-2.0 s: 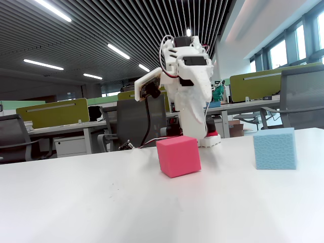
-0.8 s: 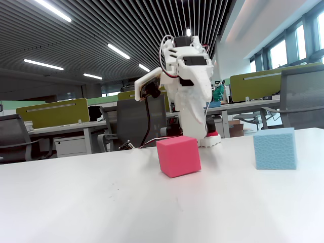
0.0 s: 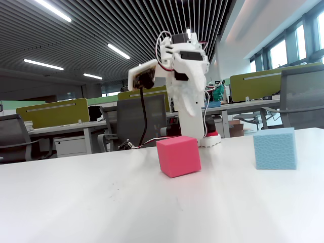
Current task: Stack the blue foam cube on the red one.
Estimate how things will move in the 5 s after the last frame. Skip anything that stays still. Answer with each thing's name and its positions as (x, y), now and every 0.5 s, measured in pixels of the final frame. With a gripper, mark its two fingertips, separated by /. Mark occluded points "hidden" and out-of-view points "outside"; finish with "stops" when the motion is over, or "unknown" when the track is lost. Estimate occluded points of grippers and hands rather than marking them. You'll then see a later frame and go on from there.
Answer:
blue foam cube: (275, 148) (275, 148) (275, 148) (275, 148) (275, 148) (276, 148) (275, 129) (274, 106) (243, 82) (188, 75) (172, 99)
white robot gripper: (193, 116)/(201, 91) (183, 88)/(208, 63) (200, 99)/(242, 83) (225, 129)/(279, 118) (239, 136)/(297, 126) (251, 141)/(306, 133) (252, 128)/(304, 118) (250, 109)/(300, 97) (224, 88)/(261, 74) (181, 79)/(194, 69) (169, 101)/(173, 99)

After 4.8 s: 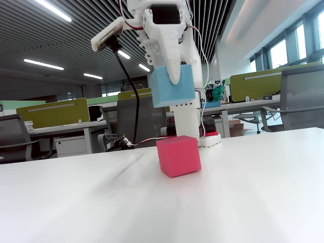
blue foam cube: (173, 86) (170, 118) (168, 127) stops
white robot gripper: (170, 88)/(175, 84) (169, 120)/(172, 121) (168, 127)/(169, 130) (165, 114)/(171, 113) (167, 88)/(176, 74) (168, 83)/(175, 57) (175, 103)/(181, 78) (183, 119)/(190, 97) (186, 125)/(193, 104) stops

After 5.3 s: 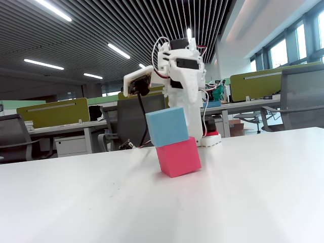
white robot gripper: (187, 126)/(193, 104) (188, 126)/(194, 104) (186, 125)/(193, 101) (184, 124)/(191, 98) stops

